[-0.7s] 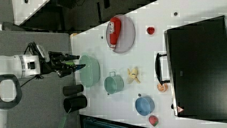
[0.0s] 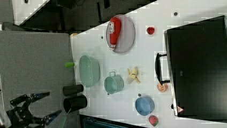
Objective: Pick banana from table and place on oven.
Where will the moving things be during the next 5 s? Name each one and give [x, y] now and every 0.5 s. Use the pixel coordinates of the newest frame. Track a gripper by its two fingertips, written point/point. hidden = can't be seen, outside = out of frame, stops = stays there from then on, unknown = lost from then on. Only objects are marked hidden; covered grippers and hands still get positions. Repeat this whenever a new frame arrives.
peeled toy banana: [133, 75] [133, 75] [133, 75] [133, 75] [133, 75] [132, 75] [120, 74] [101, 77] [81, 84] [120, 82] [166, 82]
black robot gripper: [50, 93]/[62, 111] [81, 84]/[91, 99] [111, 75]/[120, 87] [123, 74]/[131, 83] [128, 74]/[136, 82] [129, 75]/[134, 79] [117, 75]/[121, 78] [98, 78]/[102, 81] [77, 84]/[82, 89] [115, 82]/[121, 88] [163, 83]/[168, 89]

